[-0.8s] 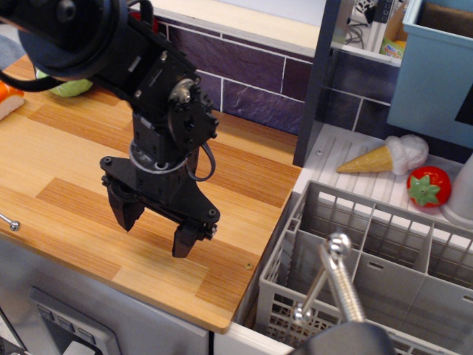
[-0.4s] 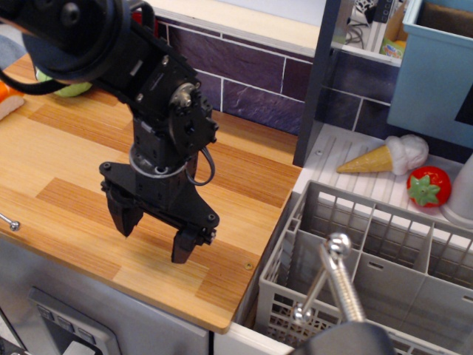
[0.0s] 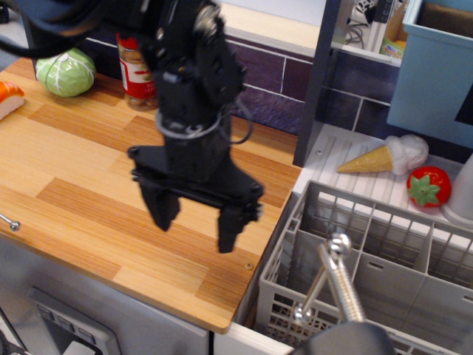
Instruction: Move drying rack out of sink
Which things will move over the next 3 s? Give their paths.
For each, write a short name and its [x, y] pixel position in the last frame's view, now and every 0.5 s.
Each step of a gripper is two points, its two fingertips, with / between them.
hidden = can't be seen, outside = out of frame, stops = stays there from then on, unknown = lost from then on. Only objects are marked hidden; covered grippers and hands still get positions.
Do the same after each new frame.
gray plastic drying rack: [380, 277] [380, 277] [380, 277] [385, 279] [391, 282] [383, 258] [347, 196]
black robot gripper: [164, 230]/[225, 252] [235, 262]/[298, 286] [306, 294]/[372, 320] [346, 311]/[387, 327] [357, 315]/[371, 321] [359, 274]/[374, 279] [289, 180]/[307, 187]

